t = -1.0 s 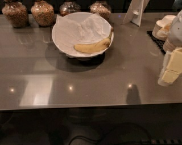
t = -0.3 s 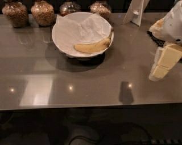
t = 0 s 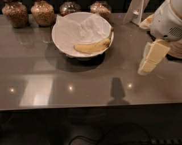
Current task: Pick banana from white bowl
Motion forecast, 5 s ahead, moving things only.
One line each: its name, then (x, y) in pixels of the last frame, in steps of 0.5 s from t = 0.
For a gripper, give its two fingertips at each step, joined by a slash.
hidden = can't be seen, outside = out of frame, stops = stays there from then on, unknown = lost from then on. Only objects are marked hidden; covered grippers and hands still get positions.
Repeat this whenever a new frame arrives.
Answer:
robot gripper: (142, 73)/(140, 26) (125, 63)/(126, 19) (109, 53)/(111, 12) (99, 51)/(103, 13) (90, 49)/(94, 14) (90, 47)/(94, 16) (90, 45)/(94, 19) (89, 45)/(92, 25) (86, 47)/(89, 29) (86, 49)/(89, 32) (89, 51)/(91, 36)

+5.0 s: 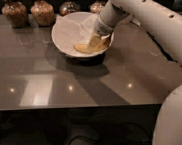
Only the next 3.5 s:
yellow banana: (95, 46) (96, 46) (96, 46) (94, 46) (92, 45) (90, 44) (93, 42) (95, 40)
robot gripper: (89, 51)/(91, 36) (90, 52)/(93, 42) (91, 52)/(93, 44) (90, 52)/(91, 44) (88, 51)/(90, 43) (87, 50)/(88, 42) (89, 47)/(90, 40) (90, 45)/(91, 39)

